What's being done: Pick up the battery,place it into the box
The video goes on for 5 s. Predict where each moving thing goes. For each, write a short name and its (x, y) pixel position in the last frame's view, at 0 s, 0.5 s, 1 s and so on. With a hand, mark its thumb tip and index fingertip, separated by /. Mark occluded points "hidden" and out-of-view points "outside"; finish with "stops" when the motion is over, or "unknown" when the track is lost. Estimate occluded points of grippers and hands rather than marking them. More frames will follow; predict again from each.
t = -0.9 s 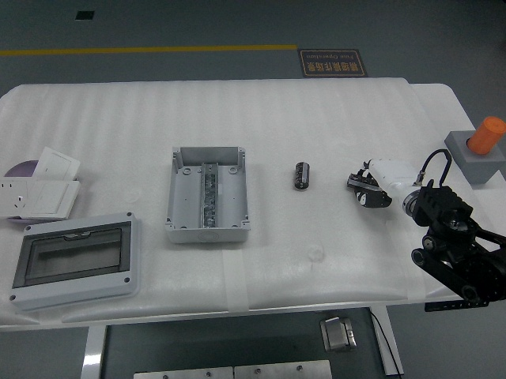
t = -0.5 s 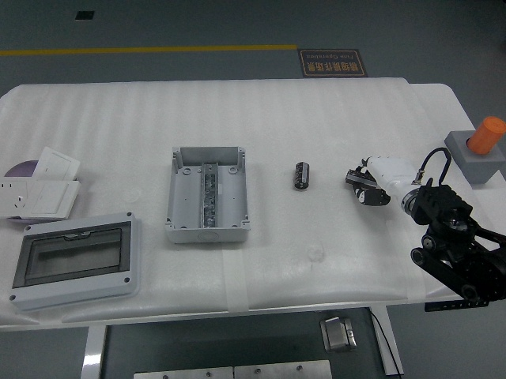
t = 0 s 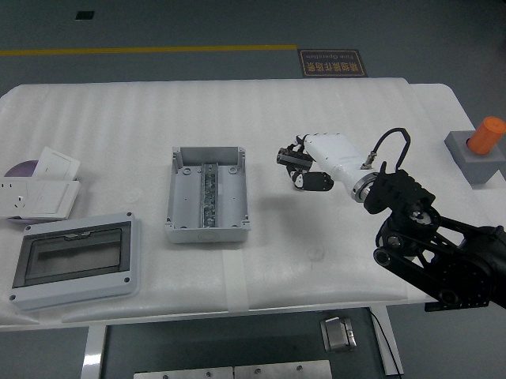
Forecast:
dark cylindrical battery: (294, 159) (233, 181) (217, 208) (231, 212) stops
dark cylindrical battery: (302, 175) (302, 175) (302, 175) (302, 175) (303, 175) (302, 176) (301, 174) (272, 161) (244, 170) (236, 187) (238, 186)
white and black robot hand: (289, 169)/(288, 149) (228, 190)/(225, 171) (224, 212)/(223, 173) (266, 175)/(274, 138) (290, 188)/(299, 153) (298, 192)/(307, 162) (296, 189)/(305, 162) (269, 176)/(277, 147) (235, 180)/(241, 140) (230, 174)/(239, 127) (321, 123)/(342, 92)

